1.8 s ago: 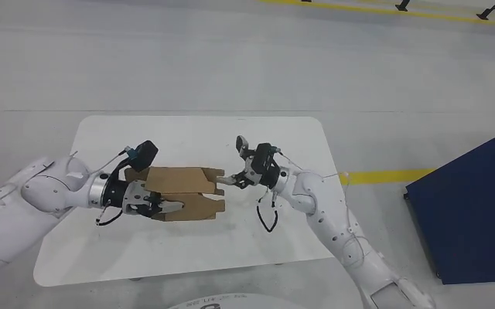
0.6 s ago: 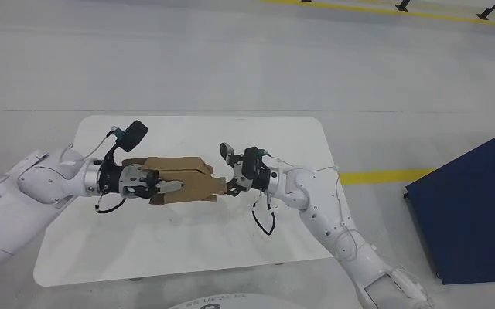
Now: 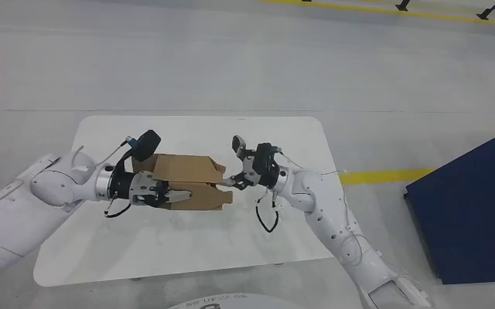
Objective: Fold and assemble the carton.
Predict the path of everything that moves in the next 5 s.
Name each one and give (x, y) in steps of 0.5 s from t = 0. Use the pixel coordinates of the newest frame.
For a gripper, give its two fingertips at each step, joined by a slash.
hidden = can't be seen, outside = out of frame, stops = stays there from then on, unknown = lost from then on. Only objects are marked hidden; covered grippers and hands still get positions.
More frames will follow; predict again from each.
brown cardboard carton: (185, 181) (181, 184) (183, 186) (182, 185) (181, 184) (180, 184) (179, 182) (179, 179) (176, 176) stops
robot's right gripper: (214, 185)/(229, 141) (222, 194)/(240, 147) (213, 192)/(232, 145) (211, 188)/(226, 150) (208, 187)/(224, 152) (206, 197)/(225, 152) (208, 177)/(212, 167) (206, 186)/(212, 168) (209, 183)/(215, 165) (210, 176)/(213, 167) (207, 183)/(211, 169)

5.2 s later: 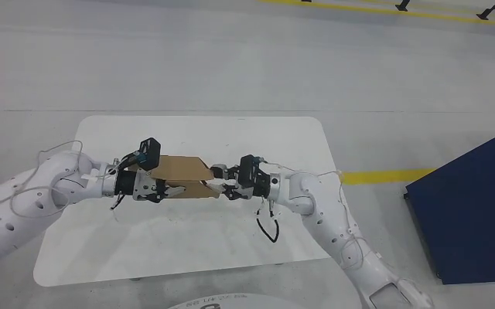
robot's right gripper: (205, 190)/(209, 170) (203, 192)/(204, 174) (211, 184)/(211, 160) (233, 180)/(243, 142) (215, 171)/(230, 139) (204, 173)/(218, 142) (203, 181)/(217, 142) (205, 190)/(212, 147) (212, 188)/(215, 144) (216, 181)/(219, 139) (215, 176)/(219, 140)

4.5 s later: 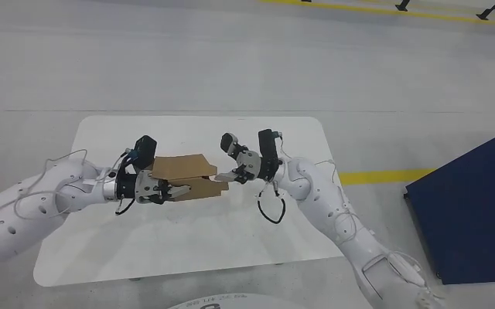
brown cardboard carton: (181, 178) (182, 178) (182, 179) (181, 177) (179, 173) (177, 169) (173, 163) (169, 158) (168, 158) (172, 164) (175, 170)
robot's left gripper: (193, 188)/(193, 188) (194, 188)/(194, 189) (196, 190)/(196, 191) (191, 181)/(191, 181) (181, 167)/(181, 168) (186, 175)/(186, 175) (190, 176)/(190, 176) (178, 163)/(178, 164) (185, 164)/(185, 165) (189, 171)/(189, 172) (190, 176)/(190, 177)
robot's right gripper: (216, 181)/(219, 139) (215, 176)/(219, 140) (202, 179)/(207, 143) (216, 170)/(219, 135) (220, 170)/(226, 136) (210, 168)/(217, 136) (201, 171)/(208, 138) (226, 159)/(231, 127) (211, 168)/(219, 133) (205, 161)/(215, 131) (199, 164)/(209, 133)

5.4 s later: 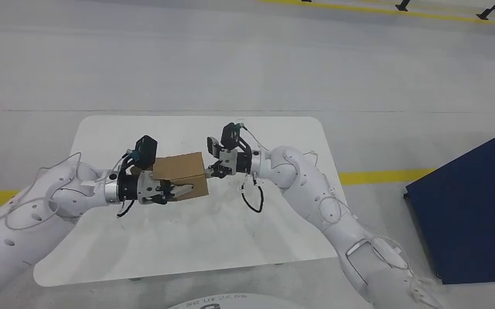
brown cardboard carton: (179, 177) (177, 177) (175, 175) (178, 178) (180, 181) (182, 177) (183, 174) (183, 167) (184, 167) (184, 169) (182, 170)
robot's left gripper: (195, 187)/(195, 187) (193, 187)/(193, 187) (198, 181)/(198, 181) (195, 187)/(195, 187) (195, 192)/(195, 193) (193, 180)/(193, 181) (195, 176)/(195, 176) (186, 160)/(186, 160) (190, 164)/(190, 165) stops
robot's right gripper: (194, 178)/(203, 144) (198, 174)/(207, 141) (220, 180)/(228, 144) (220, 176)/(230, 141) (205, 185)/(215, 150) (216, 170)/(226, 137) (231, 164)/(236, 130) (220, 163)/(226, 132) (210, 164)/(218, 133) (235, 157)/(238, 125) (211, 164)/(221, 132)

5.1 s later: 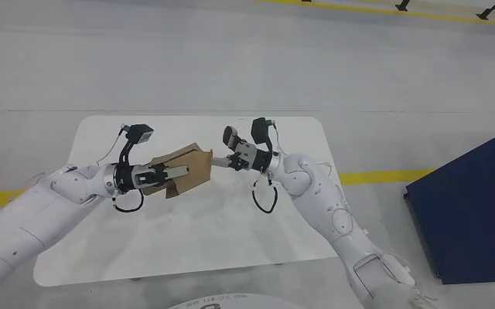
brown cardboard carton: (181, 170) (183, 171) (180, 174) (180, 176) (181, 176) (181, 177) (182, 177) (183, 178) (182, 178) (185, 185) (192, 196)
robot's left gripper: (191, 169)/(191, 169) (190, 172)/(190, 172) (193, 177)/(192, 177) (194, 179)/(194, 179) (197, 181)/(197, 181) (194, 179)/(194, 180) (195, 180)/(195, 180) (198, 184)/(198, 184) (195, 181)/(195, 181) (196, 185)/(196, 185) (199, 198)/(207, 210)
robot's right gripper: (210, 163)/(221, 132) (215, 164)/(223, 132) (203, 166)/(216, 136) (200, 169)/(214, 139) (196, 175)/(209, 145) (212, 168)/(222, 139) (213, 171)/(225, 141) (195, 178)/(207, 148) (214, 169)/(224, 140) (231, 166)/(240, 137) (253, 173)/(262, 142)

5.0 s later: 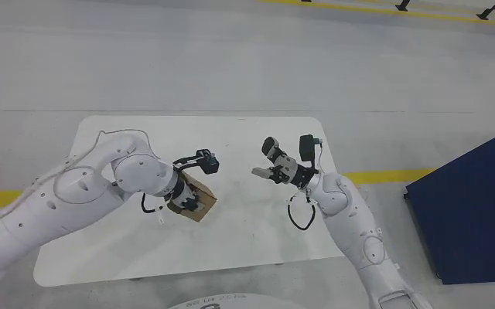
brown cardboard carton: (190, 196) (204, 196) (205, 196) (205, 196) (205, 196) (205, 196) (201, 199) (198, 199) (199, 194) (195, 190) (194, 190)
robot's left gripper: (199, 201)/(205, 210) (200, 165)/(224, 196) (139, 161)/(155, 182) (139, 161)/(153, 183) (92, 144)/(123, 151) (97, 147)/(128, 157) stops
robot's right gripper: (253, 173)/(262, 141) (245, 181)/(255, 146) (211, 179)/(232, 150) (189, 193)/(216, 162) (186, 192)/(226, 175) (190, 196)/(230, 182) (202, 193)/(223, 186) (214, 186)/(215, 186) (215, 172)/(215, 172) (189, 188)/(206, 183) (200, 197)/(200, 196)

